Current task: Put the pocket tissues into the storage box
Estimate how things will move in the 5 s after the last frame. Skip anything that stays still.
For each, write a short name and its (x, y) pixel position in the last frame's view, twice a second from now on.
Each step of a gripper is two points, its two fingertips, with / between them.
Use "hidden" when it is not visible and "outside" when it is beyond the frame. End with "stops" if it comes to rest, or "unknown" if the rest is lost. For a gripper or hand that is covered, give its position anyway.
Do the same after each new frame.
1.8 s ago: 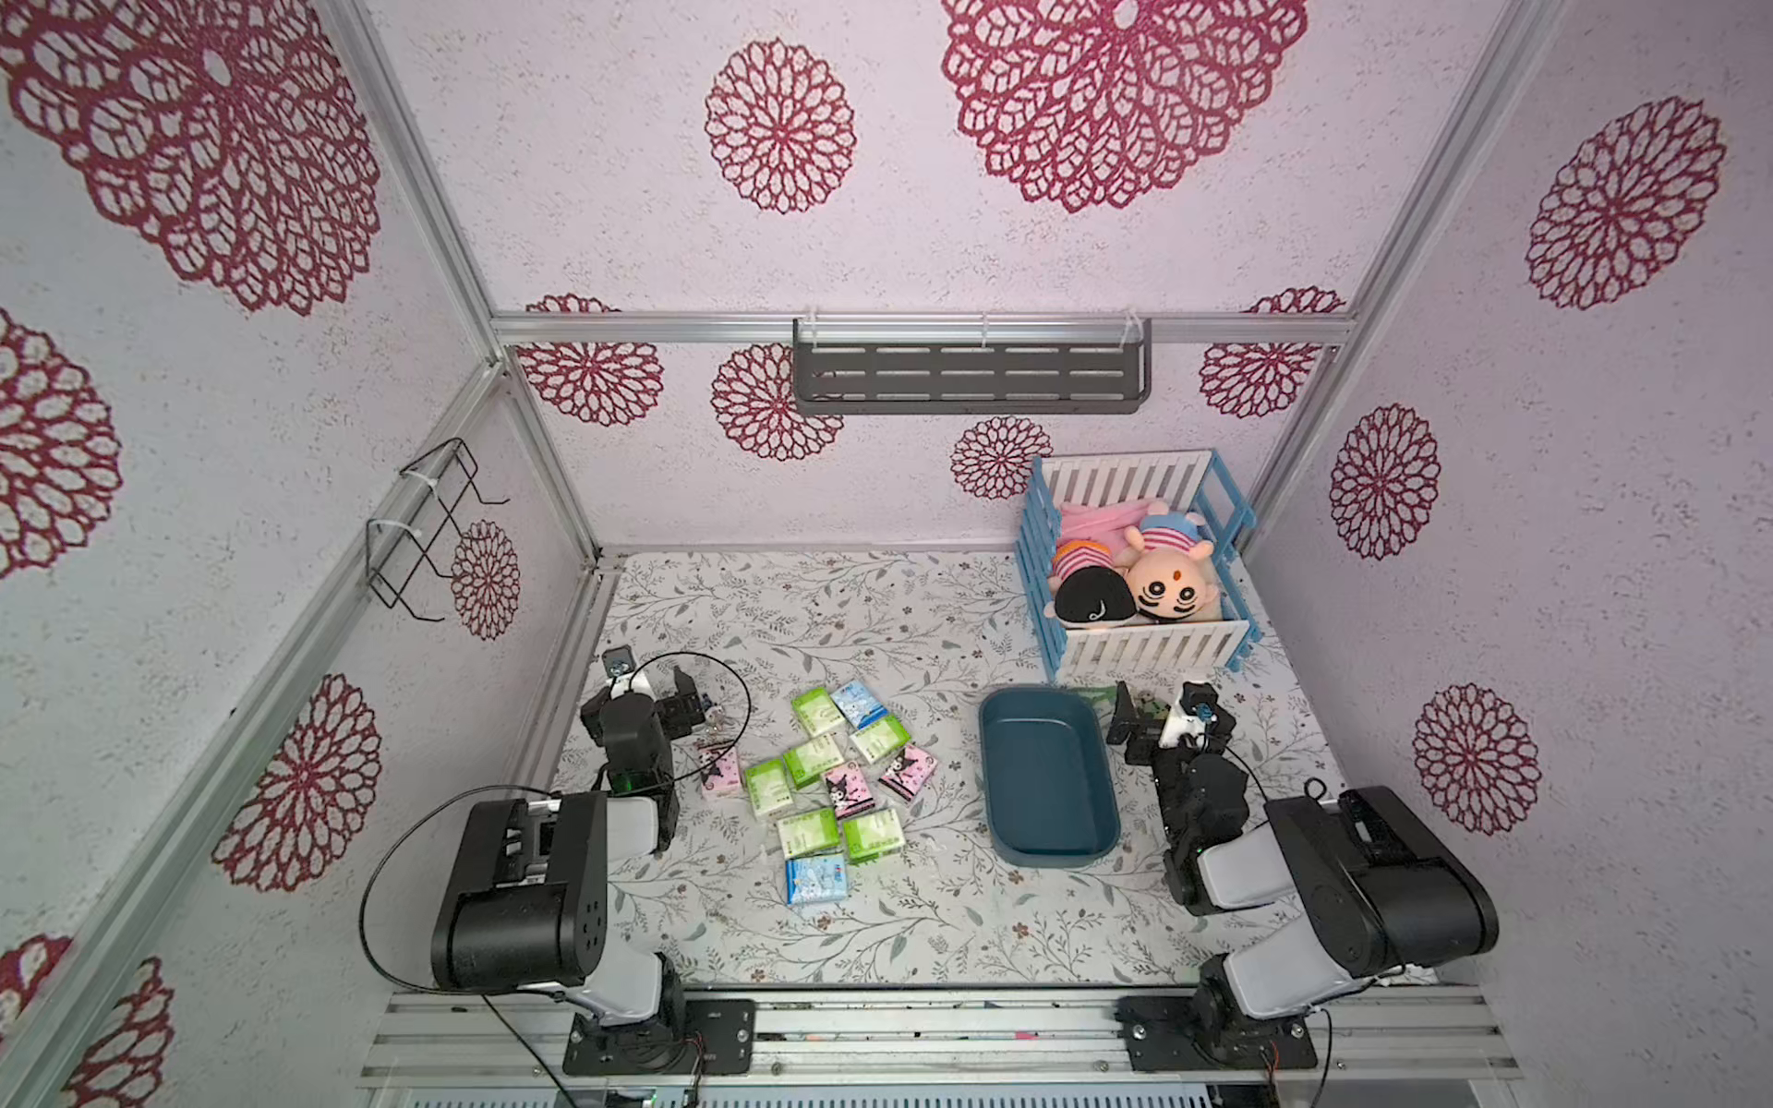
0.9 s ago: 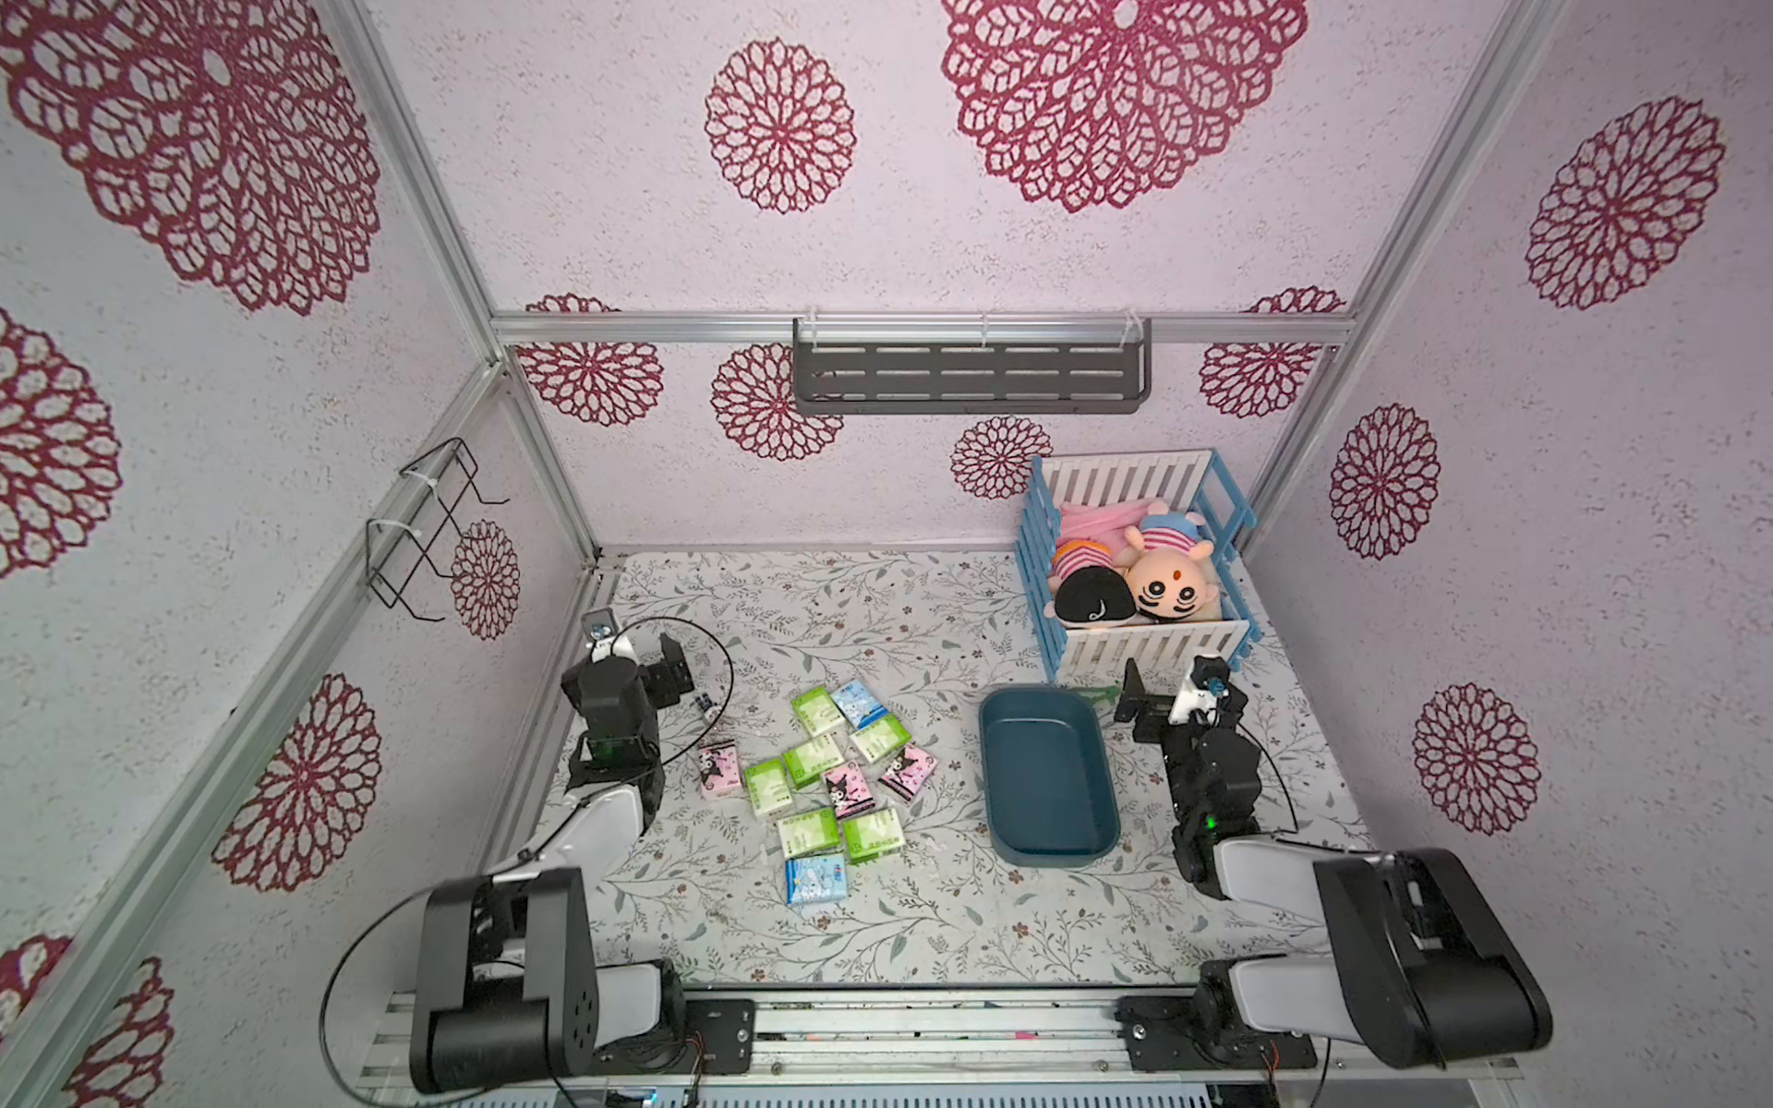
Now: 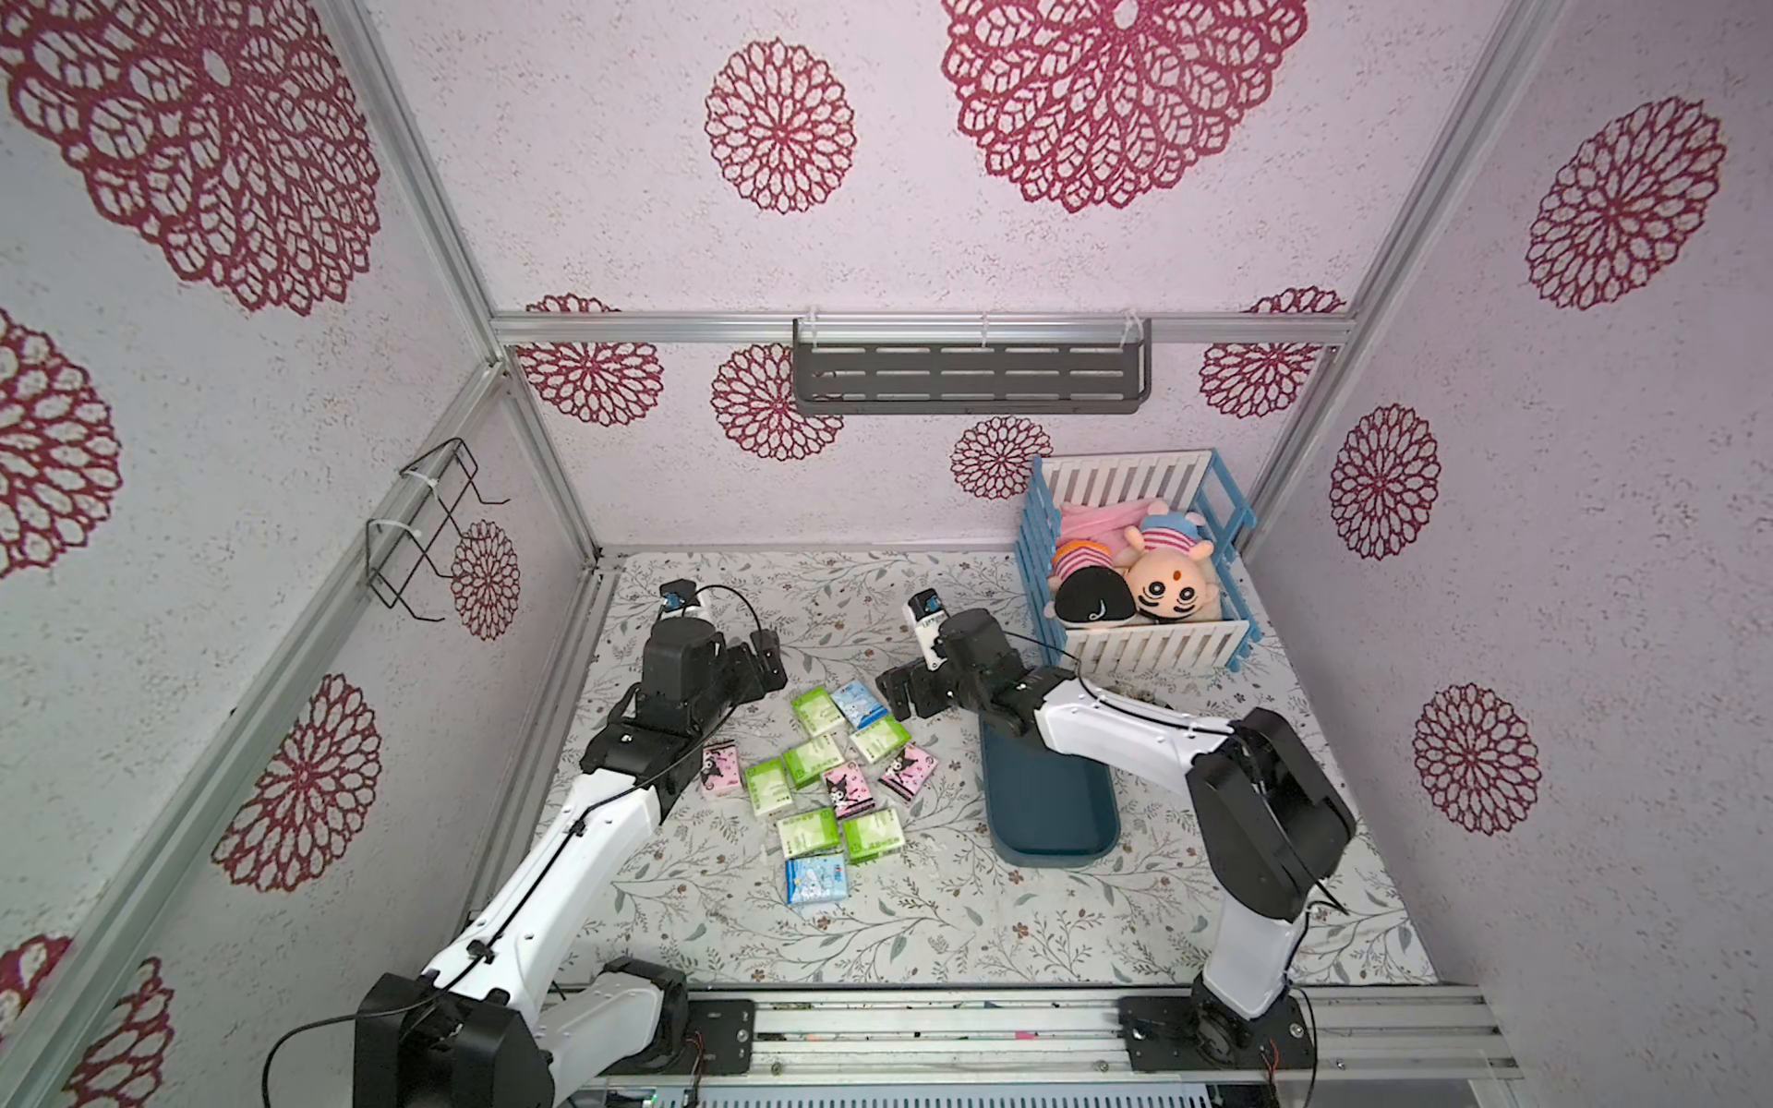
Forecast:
blue tissue pack: (859, 704) (859, 704) (859, 704) (854, 704) (923, 724) (1010, 748) (1017, 751) (1008, 747) stops
robot's left gripper: (706, 656)/(775, 637) (715, 663)/(781, 644) (711, 667)/(778, 648) (706, 670)/(773, 651) (715, 659)/(783, 641) (770, 647)/(837, 637) (770, 646)/(837, 636) (766, 645)/(834, 637) (764, 645)/(833, 637) (758, 644)/(827, 633) (646, 667)/(708, 632)
robot's right gripper: (879, 682)/(934, 658) (844, 697)/(884, 679) (848, 705)/(871, 695) (852, 699)/(860, 696) (945, 646)/(952, 645) (1036, 743)/(1043, 744) (1023, 744)/(1028, 746) (1015, 742)/(1019, 743) (1005, 735)/(1022, 740) (998, 710)/(1038, 717) (877, 653)/(924, 644)

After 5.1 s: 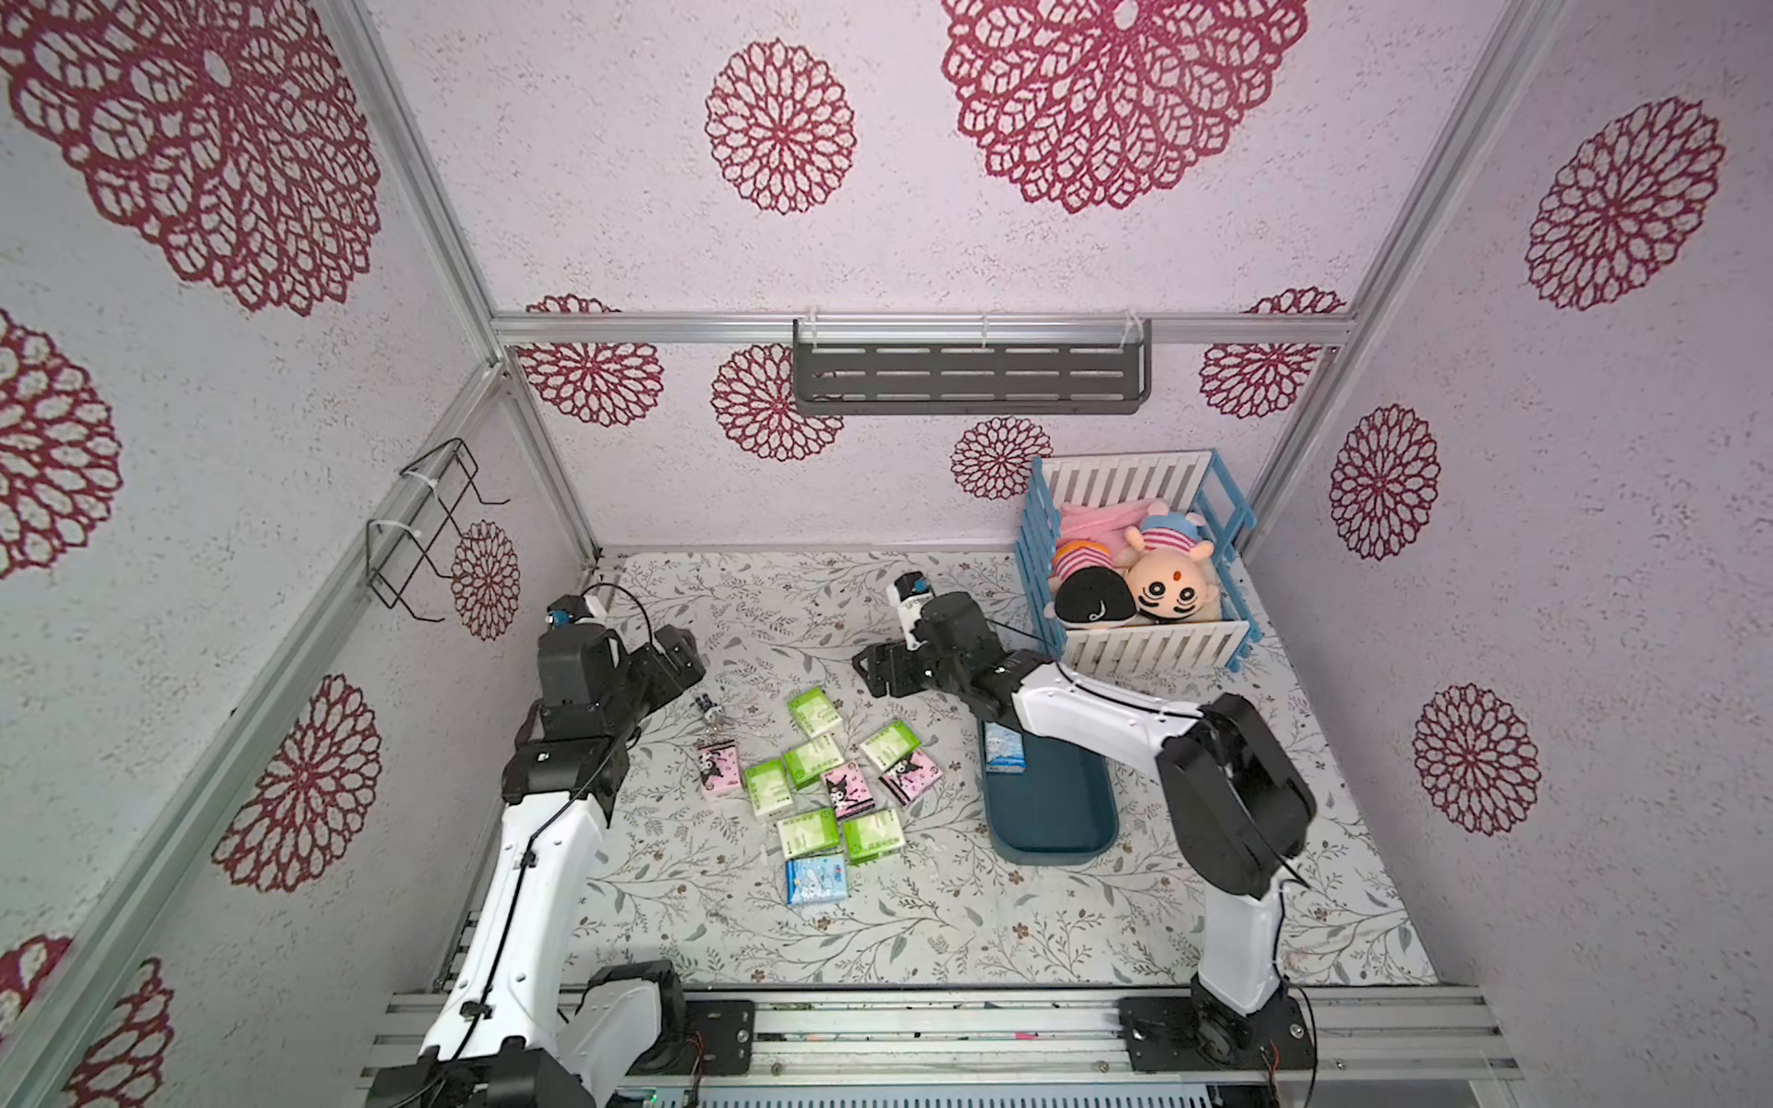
green tissue pack: (815, 712) (815, 712) (815, 712) (812, 706) (895, 648) (1031, 706) (1039, 725) (1044, 738) (1042, 741) (1042, 742) hidden
robot's left gripper: (631, 674)/(691, 636) (642, 699)/(699, 661) (641, 703)/(699, 666) (639, 707)/(698, 670) (745, 678)/(808, 659) (887, 667)/(951, 668) (911, 680)/(975, 684) (910, 679)/(974, 683) (907, 679)/(972, 683) (852, 670)/(914, 660) (706, 682)/(766, 650)
robot's right gripper: (853, 662)/(899, 651) (792, 716)/(833, 698) (798, 721)/(827, 707) (803, 713)/(823, 704) (884, 652)/(906, 649) (1015, 707)/(1041, 708) (1034, 733)/(1062, 735) (1031, 738)/(1060, 740) (1020, 733)/(1062, 736) (1004, 691)/(1051, 692) (889, 713)/(936, 701)

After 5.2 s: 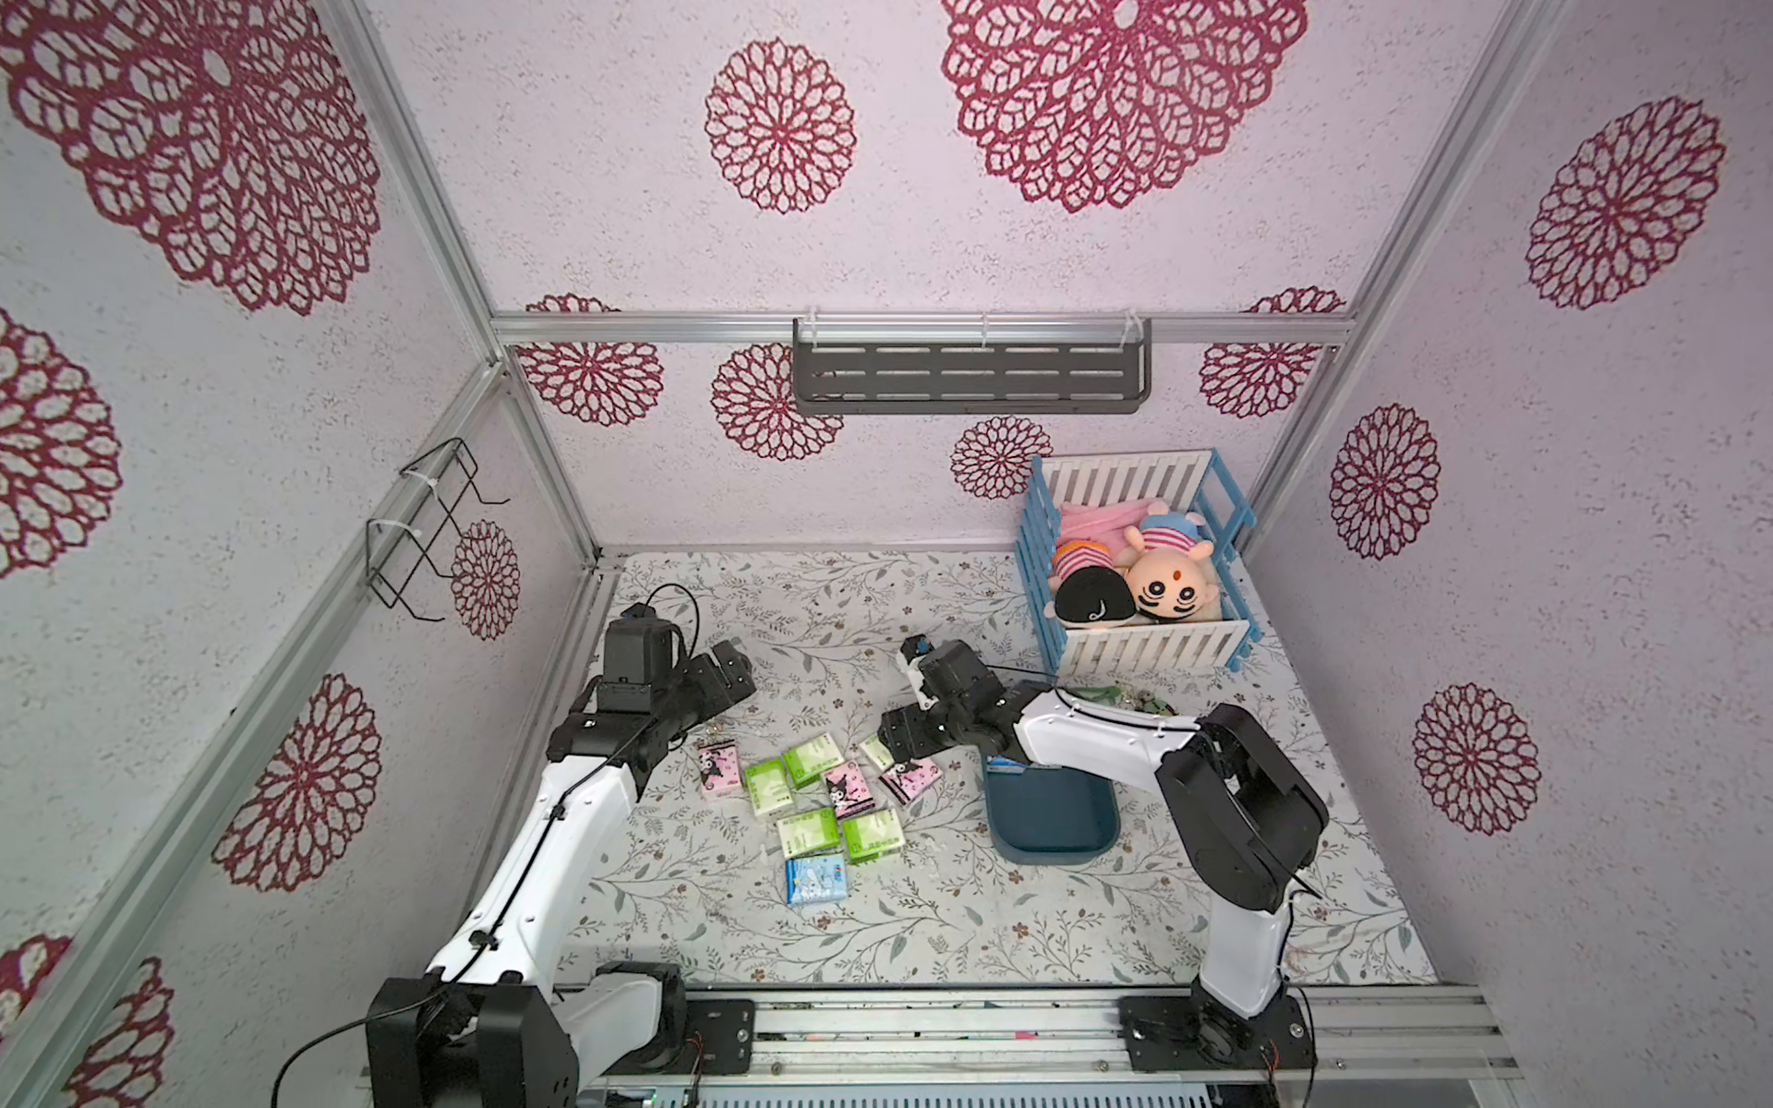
green tissue pack: (889, 742) hidden hidden hidden (1019, 690) (1015, 723) (1014, 725) (1012, 723) (1011, 723) hidden (1011, 723)
robot's left gripper: (688, 698)/(748, 663) (693, 701)/(751, 666) (693, 703)/(752, 669) (701, 700)/(760, 667) (838, 663)/(902, 656) (882, 667)/(947, 666) (879, 665)/(944, 665) (878, 665)/(943, 666) (829, 658)/(894, 647) (707, 689)/(768, 657) (658, 715)/(716, 673)
robot's right gripper: (879, 737)/(928, 720) (860, 755)/(912, 726) (870, 756)/(913, 732) (865, 722)/(910, 704) (975, 660)/(1025, 661) (1008, 726)/(1058, 732) (991, 722)/(1040, 728) (984, 718)/(1038, 725) (988, 699)/(1046, 704) (872, 748)/(927, 730) (793, 765)/(847, 739)

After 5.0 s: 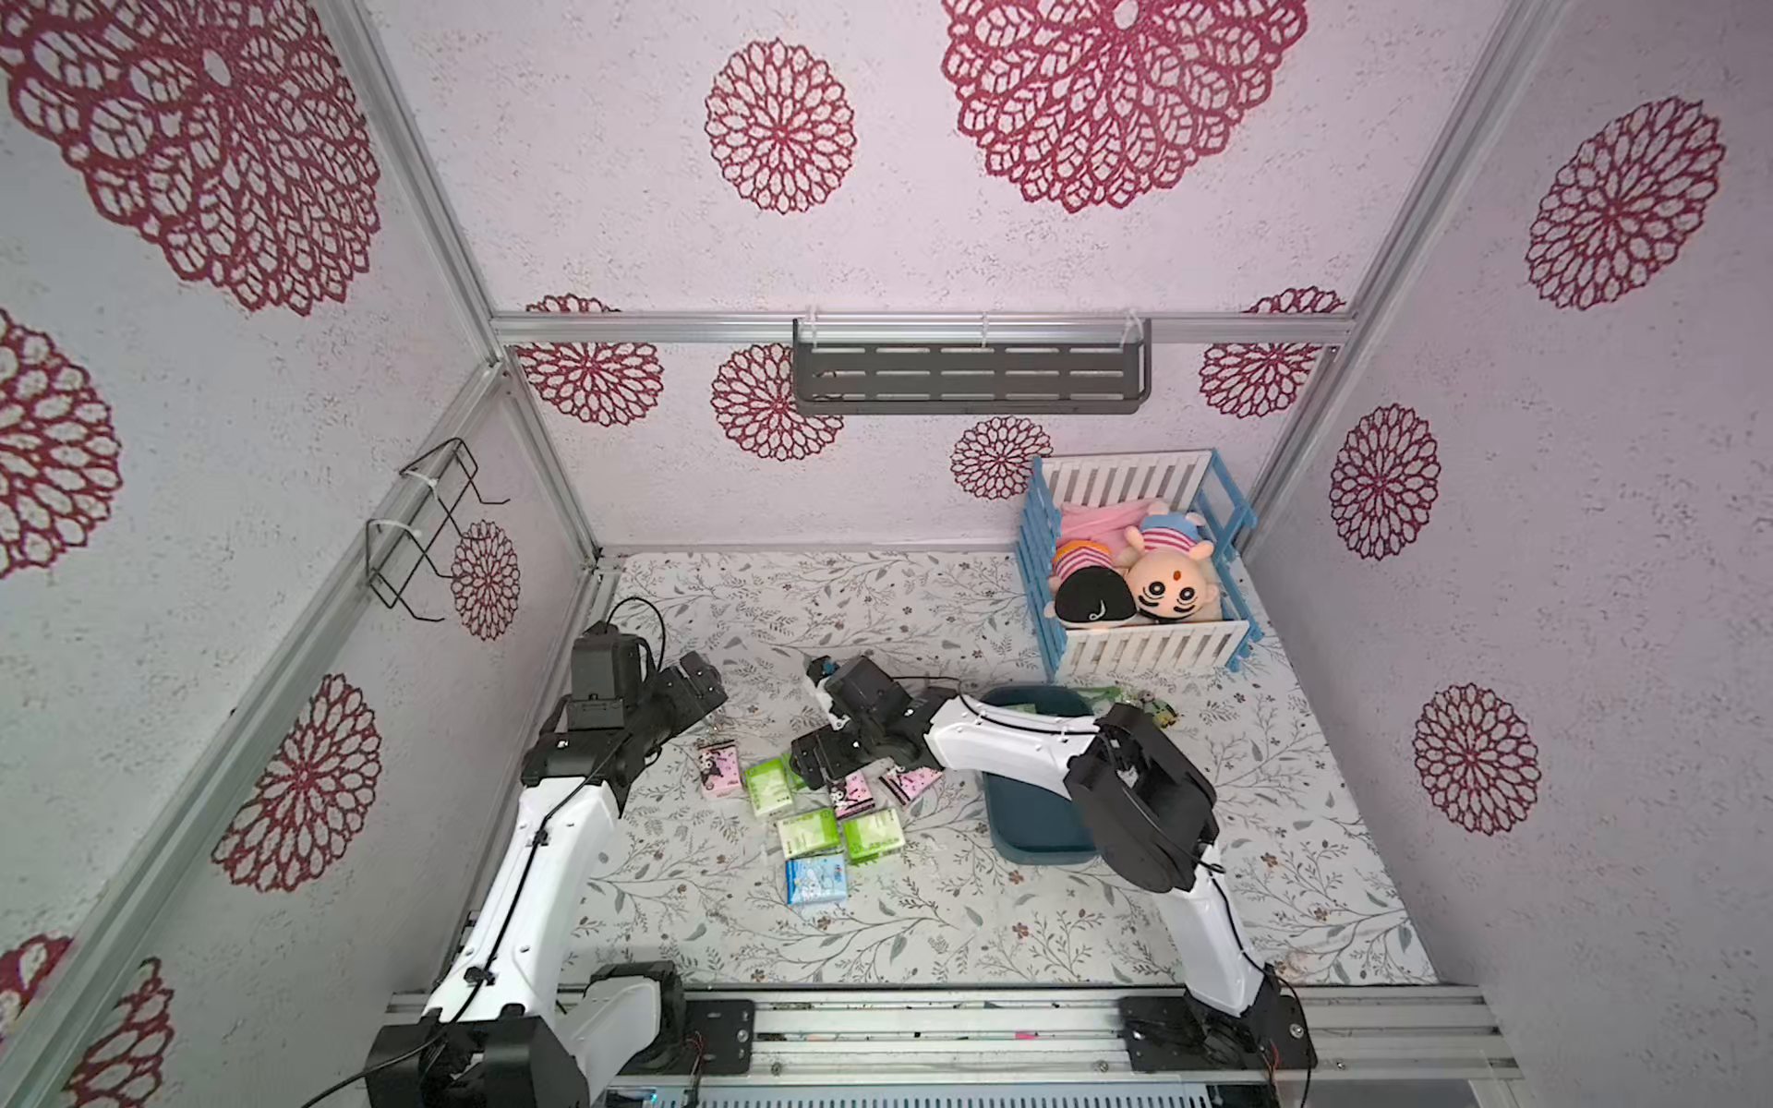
green tissue pack: (812, 756) hidden (815, 759) (831, 734) (1000, 712) (1023, 786) stops
robot's left gripper: (658, 715)/(716, 673) (658, 717)/(716, 676) (657, 717)/(715, 676) (673, 714)/(731, 675) (806, 666)/(868, 651) (839, 663)/(902, 652) stops
robot's right gripper: (793, 765)/(847, 739) (787, 778)/(840, 748) (800, 766)/(839, 745) (817, 742)/(858, 725) (977, 720)/(1026, 722) (1006, 794)/(1059, 802) (995, 785)/(1047, 796) (987, 779)/(1041, 789) (1011, 768)/(1044, 772) (1031, 815)/(1034, 815) (1017, 807)/(1019, 807)

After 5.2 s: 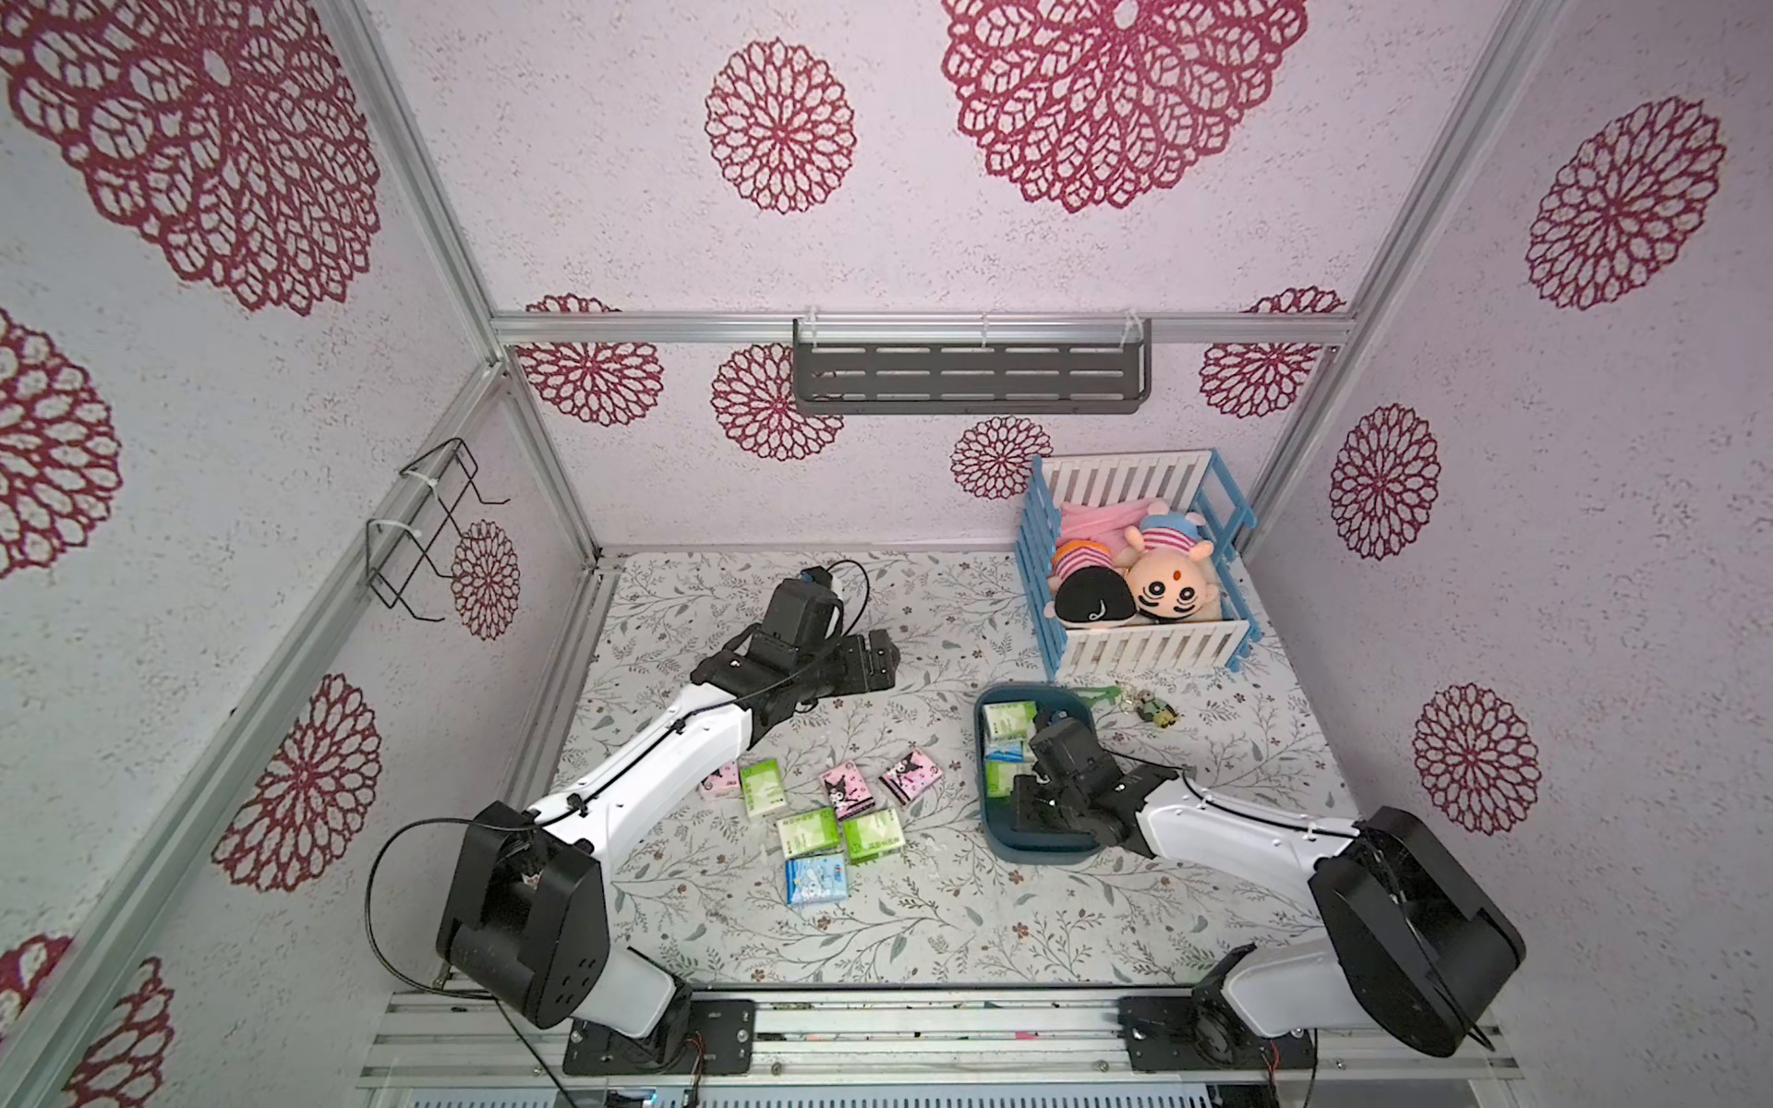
pink and black tissue pack: (851, 789) (851, 789) (851, 789) (851, 789) (851, 789) (844, 787) (844, 769) (916, 724) (1034, 760) (1012, 764) (1001, 757)
robot's left gripper: (835, 665)/(898, 656) (833, 664)/(897, 654) (745, 663)/(804, 634) (683, 703)/(739, 664) (694, 715)/(749, 676) (703, 713)/(760, 675) (710, 716)/(770, 682) (771, 695)/(835, 673) (819, 641)/(882, 627) (814, 644)/(877, 627) (771, 655)/(837, 634)
robot's right gripper: (1016, 805)/(1018, 805) (1001, 793)/(1039, 794) (956, 745)/(999, 742) (841, 768)/(885, 751) (827, 778)/(868, 760) (834, 779)/(857, 770) (831, 762)/(834, 761) (941, 678)/(943, 678) (1042, 750)/(1045, 750) (1018, 755)/(1021, 755) (995, 739)/(1025, 746)

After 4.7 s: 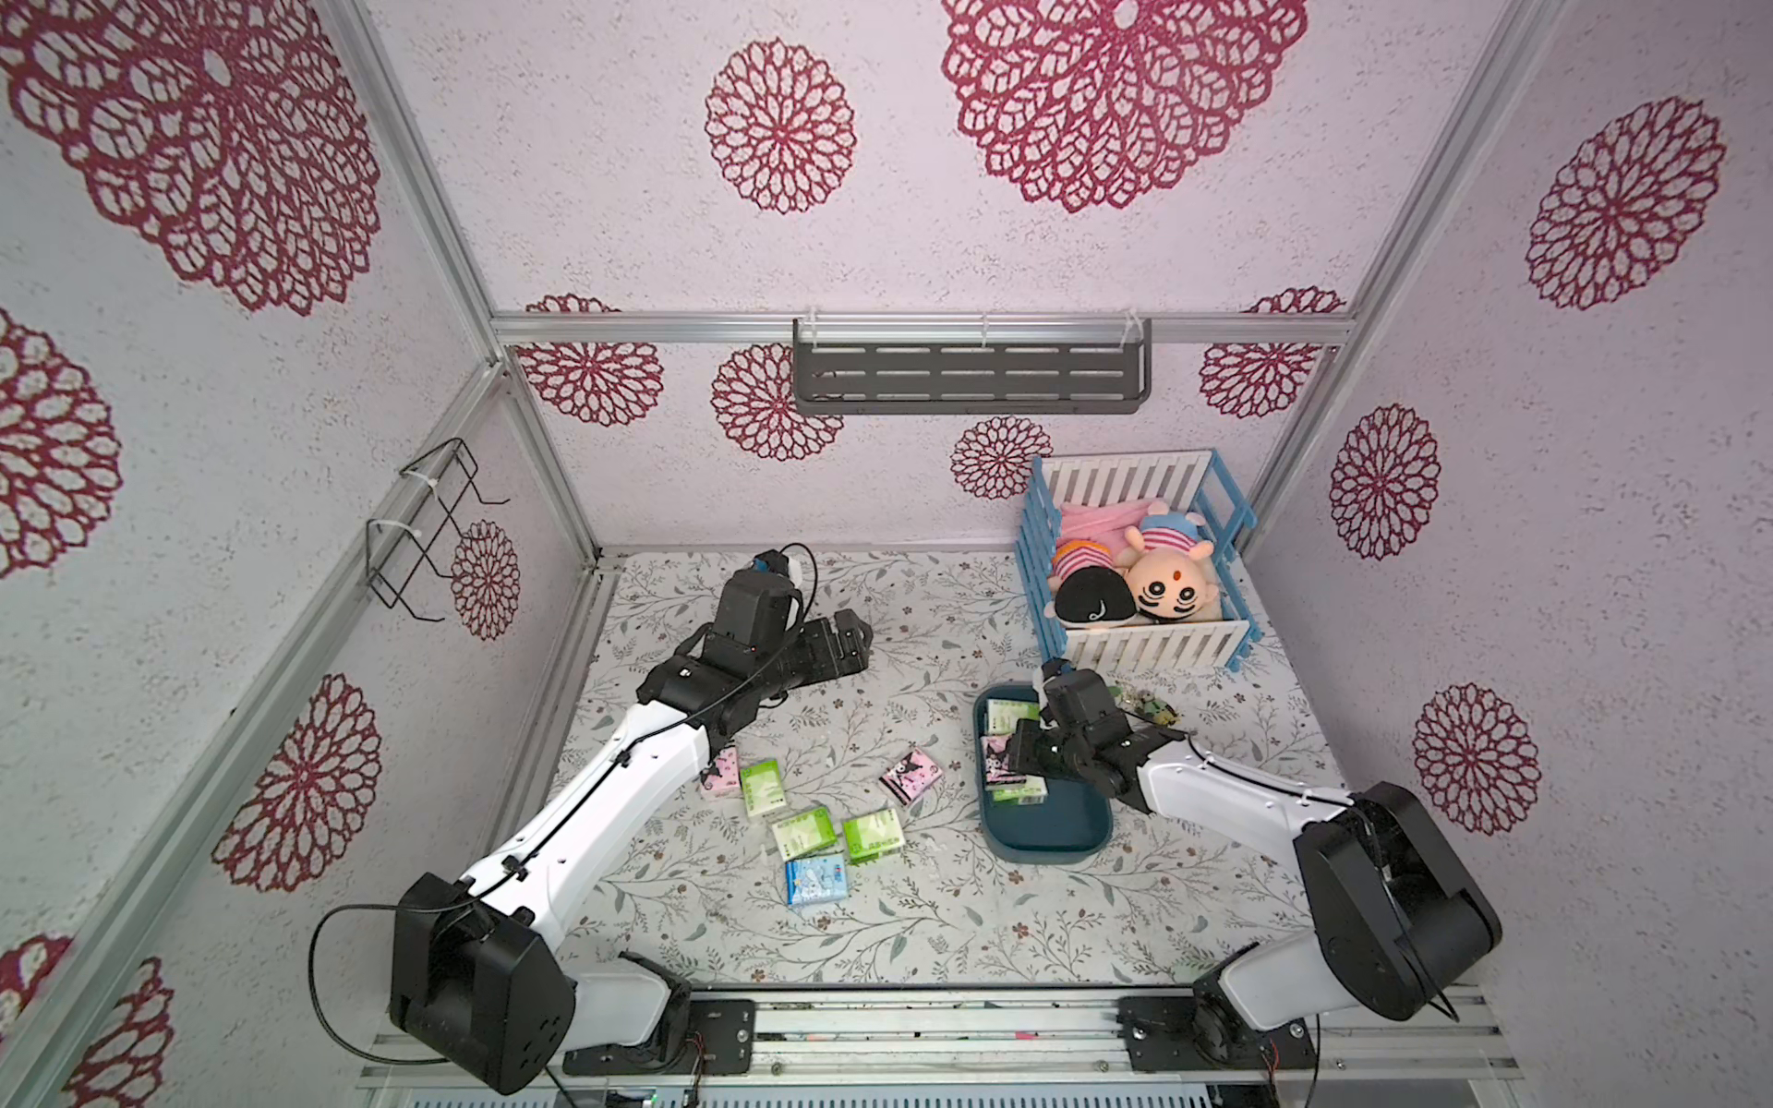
green tissue pack: (762, 787) (762, 787) (762, 787) (762, 787) (758, 789) (761, 779) (874, 708) (1051, 774) (1062, 786) stops
robot's left gripper: (806, 649)/(869, 632) (744, 664)/(807, 637) (697, 681)/(754, 643) (638, 708)/(690, 661) (643, 731)/(695, 684) (646, 729)/(702, 685) (703, 693)/(762, 660) (875, 678)/(933, 668) (941, 685)/(999, 682) stops
robot's right gripper: (1010, 746)/(1012, 747) (997, 726)/(1037, 734) (935, 730)/(979, 728) (800, 774)/(840, 764) (748, 786)/(784, 775) (759, 773)/(766, 771) (880, 691)/(886, 691) (1060, 768)/(1068, 769) (1076, 786)/(1084, 786) (1057, 778)/(1083, 779) (1067, 769)/(1080, 769)

